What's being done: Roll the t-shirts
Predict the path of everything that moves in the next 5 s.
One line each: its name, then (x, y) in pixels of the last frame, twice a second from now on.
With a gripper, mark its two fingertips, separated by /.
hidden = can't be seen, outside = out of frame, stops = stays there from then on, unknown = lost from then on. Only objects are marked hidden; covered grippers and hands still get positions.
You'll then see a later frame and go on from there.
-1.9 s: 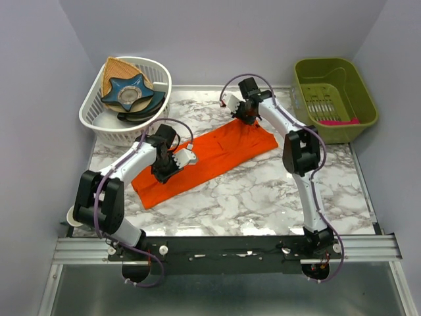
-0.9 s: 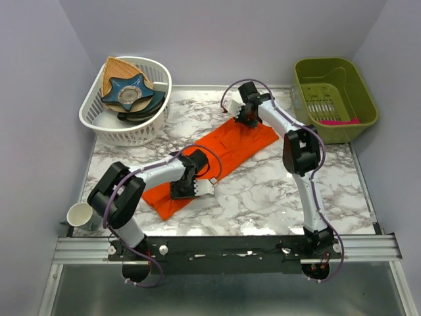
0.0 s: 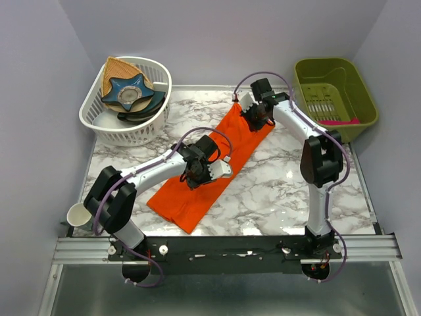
orange t-shirt: (210, 171) (212, 171) (216, 170) (223, 168) (227, 165) (231, 163) stops
robot's left gripper: (197, 188)/(197, 188) (197, 204)/(197, 204) (229, 205)/(229, 205) (221, 205)/(221, 205) (232, 204)/(232, 204) (222, 162)/(227, 174) (219, 175)/(228, 177) (201, 139)/(215, 140) (185, 215)/(200, 209) (196, 226)/(209, 221) (201, 224)/(211, 220)
robot's right gripper: (250, 130)/(250, 130) (251, 135)/(251, 135) (248, 123)/(248, 123) (249, 121)/(249, 121) (247, 120)/(247, 120) (251, 112)/(252, 111) (256, 163)/(266, 157) (256, 172)/(266, 168) (259, 208)/(269, 212) (257, 214)/(266, 220) (255, 212)/(263, 217)

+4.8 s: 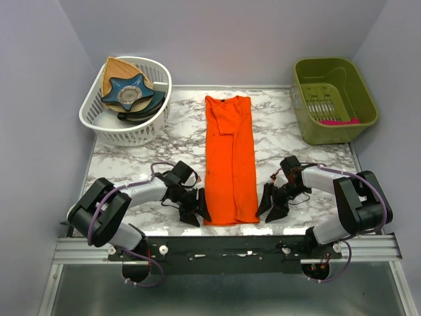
orange t-shirt: (231, 163) (231, 163) (231, 163) (231, 163) (231, 161) (231, 159) (231, 156) (230, 153) stops
robot's left gripper: (200, 224)/(211, 220) (204, 222)/(212, 218) (204, 220)/(212, 218) (206, 219)/(206, 219) (208, 208)/(208, 208) (209, 202)/(209, 202) (207, 198)/(207, 198) (210, 190)/(210, 190) (209, 187)/(209, 187) (203, 182)/(209, 180) (206, 187)/(206, 187)
robot's right gripper: (256, 215)/(265, 220) (254, 211)/(261, 215) (255, 213)/(262, 217) (255, 217)/(257, 219) (257, 214)/(257, 214) (258, 209)/(258, 209) (255, 204)/(255, 204) (253, 197)/(253, 197) (253, 188)/(253, 188) (250, 177)/(255, 180) (258, 179)/(259, 178)

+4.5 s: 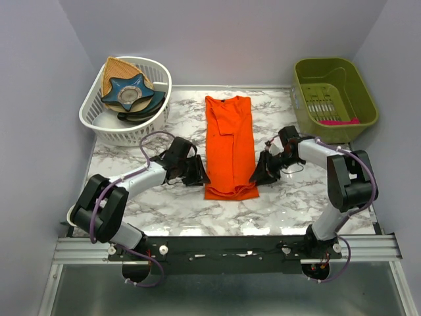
robot's left gripper: (203, 183)/(210, 181) (205, 185)/(205, 185) (211, 194)/(211, 194) (217, 187)/(217, 187) (211, 178)/(211, 178) (216, 183)/(222, 192) (210, 188)/(210, 203) (215, 195)/(213, 204) (214, 200)/(214, 200) (215, 195)/(215, 195) (218, 189)/(218, 189)
robot's right gripper: (250, 180)/(255, 184) (258, 177)/(260, 175) (251, 187)/(251, 187) (244, 185)/(244, 185) (246, 175)/(246, 175) (251, 169)/(256, 164) (260, 179)/(263, 166) (261, 180)/(264, 167) (258, 193)/(257, 179) (252, 213)/(248, 195) (243, 208)/(241, 191)

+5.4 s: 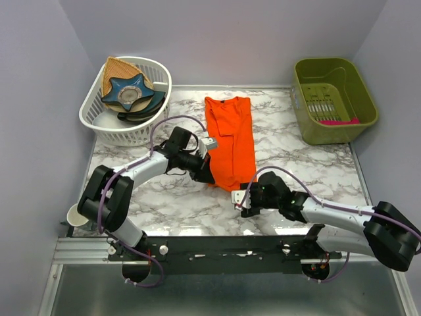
robot's left gripper: (216, 182)/(216, 182) (215, 181)/(215, 181) (206, 182)/(209, 187) (210, 193)/(211, 210) (214, 192)/(214, 207) (214, 194)/(213, 200) (212, 193)/(212, 193) (209, 192)/(209, 192) (209, 184)/(209, 184) (208, 181)/(208, 181) (208, 175)/(208, 175)
robot's right gripper: (240, 206)/(240, 189) (241, 191)/(242, 180) (244, 190)/(244, 190) (242, 195)/(242, 195) (243, 198)/(243, 198) (243, 198)/(243, 198) (244, 198)/(244, 198) (247, 188)/(247, 188) (250, 187)/(250, 187) (248, 182)/(248, 182) (248, 181)/(248, 181)

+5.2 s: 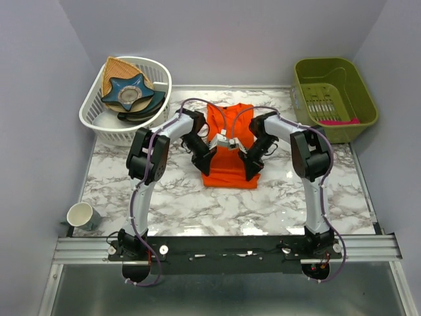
robot's left gripper: (207, 175)/(207, 175) (195, 169)/(197, 175) (211, 185)/(211, 197) (220, 172)/(220, 182) (220, 175)/(220, 175) (217, 176)/(217, 176) (221, 178)/(221, 178) (220, 175)/(220, 175) (219, 175)/(219, 175) (216, 182)/(216, 182) (217, 180)/(217, 180)
robot's right gripper: (247, 180)/(247, 180) (249, 177)/(249, 177) (249, 176)/(249, 176) (248, 176)/(248, 176) (248, 176)/(249, 175) (265, 174)/(268, 160) (250, 187)/(249, 165) (247, 190)/(245, 168) (247, 185)/(246, 174) (249, 185)/(249, 184) (252, 188)/(251, 187)

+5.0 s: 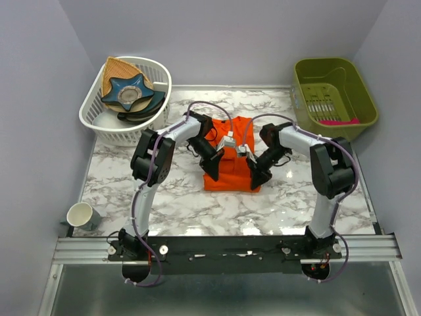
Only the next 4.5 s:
robot's left gripper: (217, 180)/(217, 180) (216, 174)/(216, 174) (213, 176)/(213, 177) (197, 155)/(200, 160) (211, 186)/(210, 200) (216, 180)/(214, 191) (217, 181)/(217, 181) stops
robot's right gripper: (252, 188)/(251, 187) (250, 179)/(249, 178) (248, 180)/(248, 179) (246, 179)/(247, 179) (246, 180)/(247, 179) (246, 180)/(247, 179) (246, 181)/(248, 179) (266, 180)/(268, 164) (249, 192)/(249, 170) (243, 194)/(241, 172)

